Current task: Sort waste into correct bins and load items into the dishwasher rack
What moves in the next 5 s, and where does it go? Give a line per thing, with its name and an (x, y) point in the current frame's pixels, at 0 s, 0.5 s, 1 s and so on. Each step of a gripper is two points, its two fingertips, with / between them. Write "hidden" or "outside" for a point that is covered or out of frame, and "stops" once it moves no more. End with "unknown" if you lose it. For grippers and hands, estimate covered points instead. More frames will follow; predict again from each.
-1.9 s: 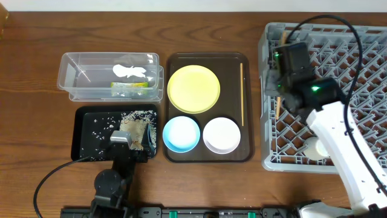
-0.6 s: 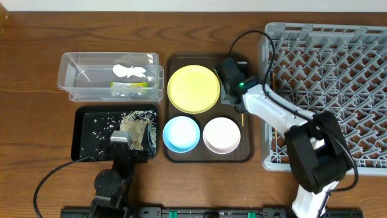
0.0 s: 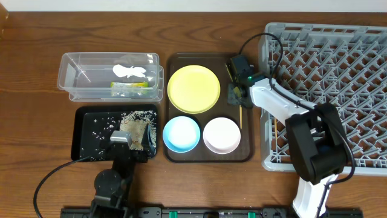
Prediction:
wooden chopstick: (240, 97) (263, 80) (270, 95) (276, 107) stops
pale pink bowl: (221, 135) (221, 135) (221, 135) (221, 135) (221, 135) (229, 127) (277, 101) (308, 88) (314, 87) (302, 92) (294, 94)
robot's right gripper: (242, 97)/(242, 97) (269, 82)/(269, 82) (275, 98)/(286, 98) (231, 108)/(243, 104) (232, 128)/(236, 127) (242, 121)/(242, 121) (317, 103)/(317, 103) (338, 101)/(338, 101) (326, 98)/(326, 98) (307, 96)/(307, 96) (313, 97)/(313, 97)

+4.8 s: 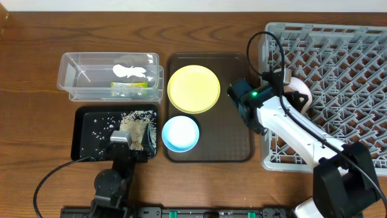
pale pink bowl: (296, 95) (292, 93) (289, 92) (286, 95) (282, 105) stops
light blue bowl: (180, 134) (180, 134) (180, 134) (180, 134) (181, 134) (184, 134) (235, 109) (323, 88) (353, 94) (334, 86) (327, 75)
robot's right gripper: (307, 98)/(307, 98) (329, 97)/(329, 97) (304, 100)/(307, 100) (275, 103)/(292, 102) (191, 120)/(203, 117) (201, 133)/(201, 133) (254, 107)/(254, 107) (361, 103)/(361, 103) (373, 108)/(373, 108) (346, 96)/(346, 96) (339, 86)/(339, 86)

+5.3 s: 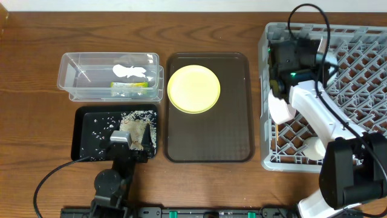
light blue bowl: (322, 68) (320, 56) (306, 59) (298, 61) (285, 70) (286, 69) (286, 69) (286, 69) (286, 69) (286, 69) hidden
yellow plate: (193, 89) (193, 89) (193, 89) (193, 89) (193, 89) (193, 89) (193, 97) (209, 101) (292, 75) (340, 64) (329, 78)
robot's right gripper: (338, 65)/(338, 65) (337, 58)/(337, 58) (317, 55)/(317, 55) (309, 57)/(310, 57) (273, 64)/(286, 57) (202, 96)/(219, 91) (212, 105)/(222, 107) (223, 105)/(223, 105) (314, 79)/(314, 79) (366, 78)/(366, 78) (332, 75)/(336, 75)

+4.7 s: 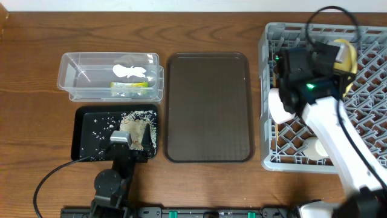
yellow plate: (339, 69) (322, 83) (319, 86) stops
robot's right gripper: (353, 75)/(353, 75) (307, 73)/(323, 72) (258, 88)/(284, 83) (236, 137)/(268, 117) (303, 157)/(345, 143) (315, 152)/(358, 153) (287, 133)/(323, 131) (280, 125)/(313, 122) stops

